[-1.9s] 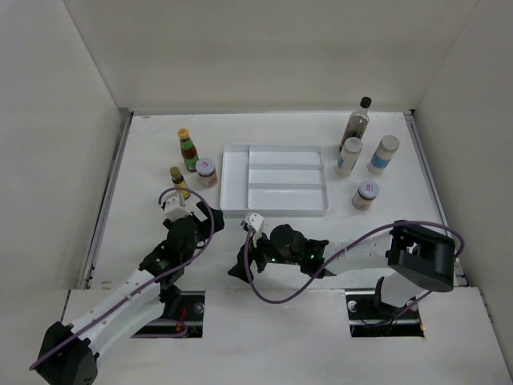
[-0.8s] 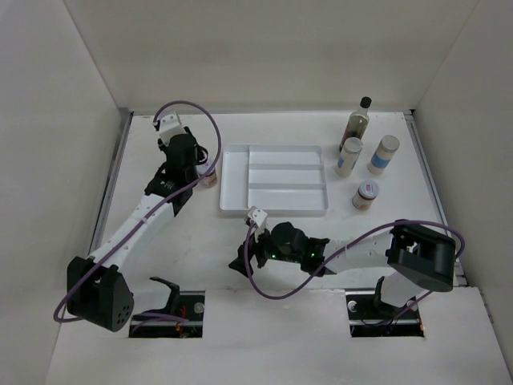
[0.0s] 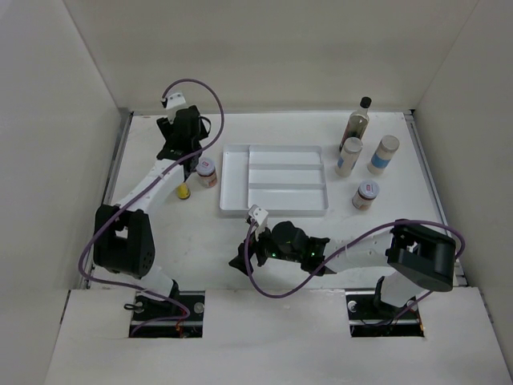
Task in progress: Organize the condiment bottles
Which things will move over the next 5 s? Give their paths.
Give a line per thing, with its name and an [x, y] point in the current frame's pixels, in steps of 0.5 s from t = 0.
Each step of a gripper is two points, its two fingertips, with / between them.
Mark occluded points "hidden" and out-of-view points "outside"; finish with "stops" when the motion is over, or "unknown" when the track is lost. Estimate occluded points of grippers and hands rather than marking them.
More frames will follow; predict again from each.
red sauce bottle with green label: hidden [188, 150] [188, 150] [216, 122] [225, 128] [234, 134] [237, 140] [234, 144] stops
robot's left gripper: [177, 133]/[193, 127] [179, 135]/[191, 130] [179, 132]/[186, 130] [207, 105]/[215, 103] [231, 111]/[239, 110] [233, 118]/[241, 117] [232, 119]/[239, 118] [222, 125]/[242, 122] [203, 145]/[224, 139] [199, 173]/[219, 168] [195, 168]/[214, 162]
robot's right gripper: [230, 262]/[244, 241] [230, 262]/[244, 241] [231, 259]/[246, 239] [253, 231]/[270, 214] [267, 214]/[286, 203] [267, 214]/[286, 204] [266, 215]/[285, 205] stops

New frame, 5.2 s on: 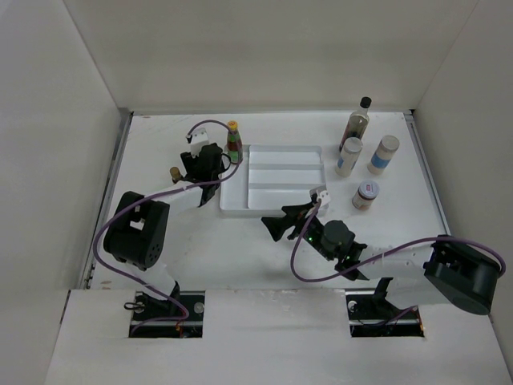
short jar with white lid: [366, 195] [366, 195] [366, 195] [366, 195] [366, 195] [366, 195] [366, 195] hidden hidden [310, 156] [313, 152]
robot's left gripper: [197, 166]/[212, 162] [208, 153]/[224, 149] [253, 137]/[269, 136] [259, 140]/[274, 140] [256, 140]/[278, 138] [245, 134]/[273, 133] [229, 200]/[255, 201] [235, 201]/[259, 203] [229, 202]/[253, 202] stops
robot's right gripper: [263, 216]/[282, 206] [265, 214]/[283, 205] [277, 207]/[295, 199] [289, 202]/[307, 196] [290, 201]/[308, 196] [316, 181]/[339, 185] [364, 168]/[390, 182] [357, 184]/[381, 195] [347, 184]/[367, 189] [303, 145]/[322, 147] [308, 144]/[326, 146]

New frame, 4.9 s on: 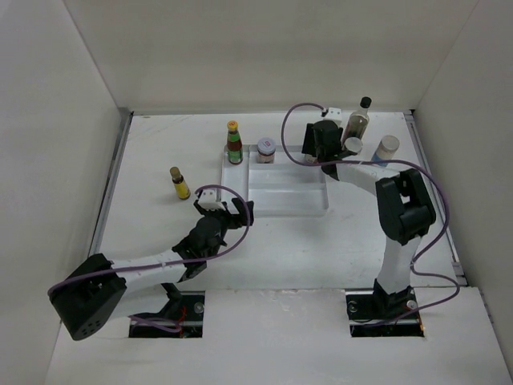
white shaker with blue label: [349, 156] [349, 156] [349, 156] [336, 154] [287, 147] [261, 164] stops
white shaker with blue label: [383, 155] [383, 155] [383, 155] [383, 155] [383, 155] [383, 155] [383, 155] hidden [383, 155] [370, 161] [324, 157]
robot's left gripper: [227, 202]/[251, 201] [227, 203]/[252, 202] [229, 204]/[253, 203] [227, 202]/[251, 201] [212, 199]/[234, 194] [212, 201]/[235, 196] [214, 203]/[237, 197] [216, 204]/[238, 199] stops
robot's right gripper: [309, 142]/[327, 144] [303, 139]/[328, 141] [347, 133]/[373, 141] [347, 145]/[366, 150] [278, 134]/[297, 133] [255, 157]/[273, 153] [253, 156]/[278, 152] [375, 140]/[400, 153] [377, 138]/[401, 150] [371, 149]/[388, 157] [316, 144]/[335, 147]

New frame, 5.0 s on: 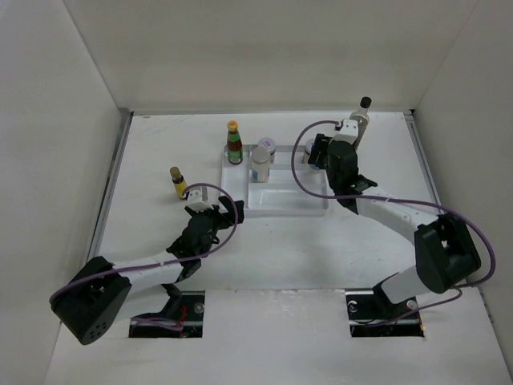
small yellow bottle: [180, 183] [180, 183] [180, 183] [180, 183] hidden hidden hidden hidden [265, 187] hidden [269, 188]
robot's left gripper: [219, 205]/[241, 201] [218, 205]/[240, 201] [216, 202]/[238, 197] [196, 177]/[217, 169] [169, 178]/[188, 167] [172, 175]/[181, 170] [181, 167]/[187, 164] [245, 163]/[252, 163] [264, 177]/[271, 177] [254, 177]/[280, 178] [206, 182]/[229, 175]
robot's right gripper: [315, 146]/[334, 148] [308, 157]/[327, 158] [307, 147]/[334, 150] [307, 189]/[311, 189] [278, 217]/[296, 210] [275, 222]/[292, 214] [278, 218]/[296, 212] [287, 209]/[305, 206] [290, 207]/[309, 205] [297, 204]/[312, 203] [310, 153]/[325, 154]

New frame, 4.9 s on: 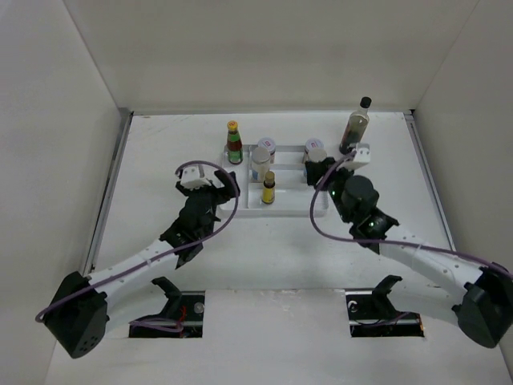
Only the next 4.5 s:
tall glass bottle with black cap: [355, 128] [355, 128] [355, 129] [354, 136] [339, 164] [317, 171] [316, 182] stops
robot's left gripper: [209, 179]/[233, 173] [185, 206]/[205, 194] [192, 207]/[211, 195] [192, 206]/[212, 195] [190, 205]/[210, 193] [190, 205]/[209, 193] [188, 206]/[208, 194] [187, 207]/[207, 194] [170, 217]/[188, 199] [169, 216]/[188, 197]
robot's right gripper: [308, 160]/[320, 161] [358, 103]/[385, 113] [353, 106]/[373, 110] [363, 119]/[374, 121] [343, 138]/[356, 140] [320, 155]/[332, 155] [314, 166]/[327, 165] [309, 166]/[338, 164] [244, 242]/[264, 224] [237, 253]/[255, 231]

